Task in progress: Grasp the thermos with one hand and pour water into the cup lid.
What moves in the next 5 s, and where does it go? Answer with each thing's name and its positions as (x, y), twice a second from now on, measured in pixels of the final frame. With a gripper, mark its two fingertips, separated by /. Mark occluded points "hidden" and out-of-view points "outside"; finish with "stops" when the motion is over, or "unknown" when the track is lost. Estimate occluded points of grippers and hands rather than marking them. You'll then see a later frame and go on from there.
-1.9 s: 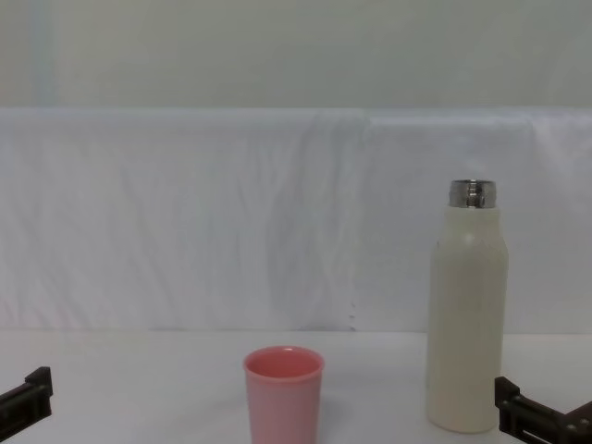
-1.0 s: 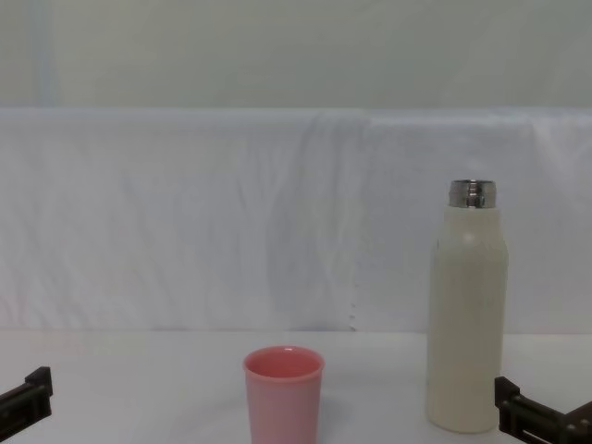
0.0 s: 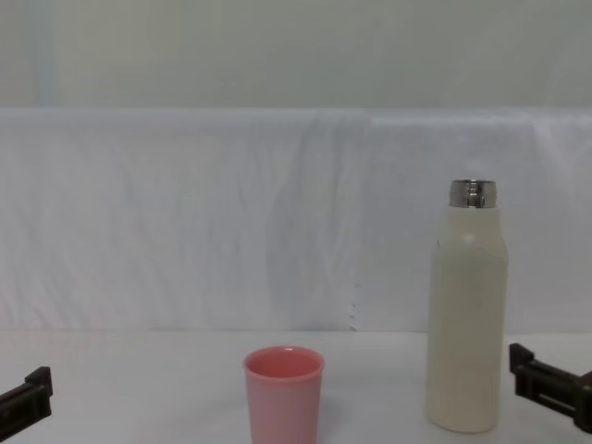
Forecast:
robot's right gripper: (515, 344)/outside (521, 349)/outside (507, 344)/(589, 328) (491, 342)/(569, 327) (489, 329)/(567, 317) (466, 320)/(540, 309) (456, 317)/(528, 305) (447, 313)/(516, 302) (441, 298)/(509, 288) (432, 289)/(499, 279) (433, 288)/(500, 278)

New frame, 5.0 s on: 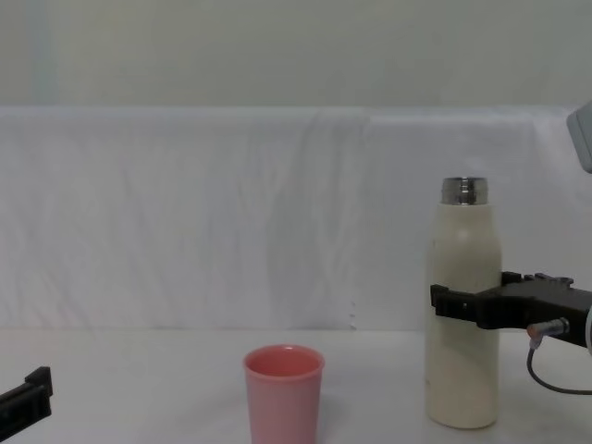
cream thermos bottle: (463, 311) (462, 310) (461, 308) (462, 307) (465, 307) (466, 306) (466, 306) (466, 306) (464, 288) (462, 264) (459, 272)
robot's right gripper: (433, 288)/(500, 278) (433, 290)/(500, 279) (428, 288)/(494, 277) (432, 293)/(497, 282) (429, 292)/(493, 281) (428, 292)/(491, 281) (429, 292)/(489, 282) (429, 292)/(490, 282) (425, 276)/(487, 265) (420, 250)/(483, 230) (411, 280)/(468, 235)

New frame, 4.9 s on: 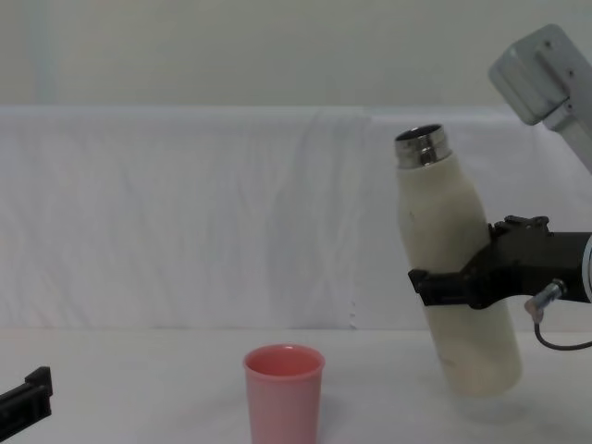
cream thermos bottle: (459, 268) (461, 285) (459, 304) (457, 318) (449, 328) (441, 335) (433, 339) (426, 333) (420, 332) (417, 329) (419, 325)
robot's right gripper: (411, 272)/(470, 233) (417, 302)/(468, 245) (420, 330)/(459, 260) (423, 349)/(452, 273) (417, 361)/(440, 283) (411, 369)/(427, 290) (411, 373)/(421, 293) (403, 366)/(410, 287) (403, 368)/(404, 288) (406, 366)/(402, 287) (409, 362)/(402, 284)

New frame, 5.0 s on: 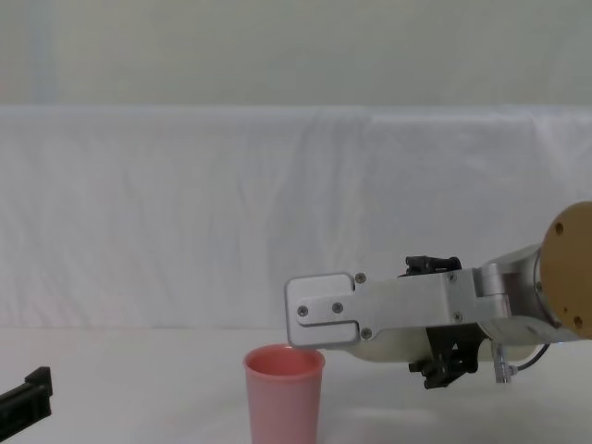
cream thermos bottle: (419, 325) (419, 322) (418, 319) (419, 315) (421, 313) (422, 313) (421, 311) (430, 300) (454, 277) (473, 261) (466, 285)
robot's right gripper: (409, 362)/(402, 284) (408, 360)/(398, 281) (412, 355)/(398, 277) (413, 352)/(399, 274) (415, 350)/(402, 272) (415, 350)/(402, 272) (415, 350)/(402, 272) (409, 337)/(412, 258) (429, 282)/(478, 226) (431, 266)/(491, 227) (426, 282)/(489, 254)

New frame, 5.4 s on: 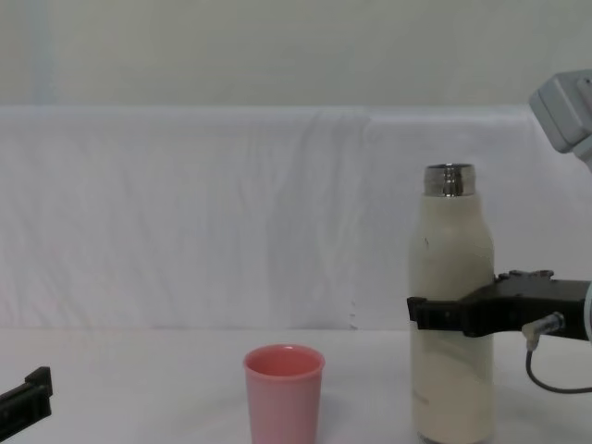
cream thermos bottle: (452, 312) (430, 318) (416, 323) (414, 328) (412, 331) (413, 333) (414, 333) stops
robot's right gripper: (411, 301)/(474, 282) (391, 304)/(454, 292) (375, 307)/(437, 293) (373, 313)/(435, 297) (371, 314)/(433, 298) (371, 314)/(433, 299) (370, 314)/(434, 298) (370, 315)/(435, 298) (374, 313)/(439, 297) (390, 317)/(456, 300) (411, 315)/(478, 299)

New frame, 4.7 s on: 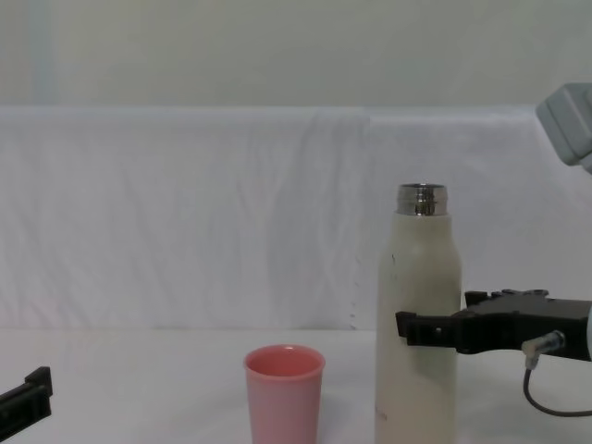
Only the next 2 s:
robot's right gripper: (399, 317)/(465, 300) (420, 317)/(488, 301) (443, 333)/(514, 315) (420, 385)/(493, 361) (402, 409)/(476, 382)

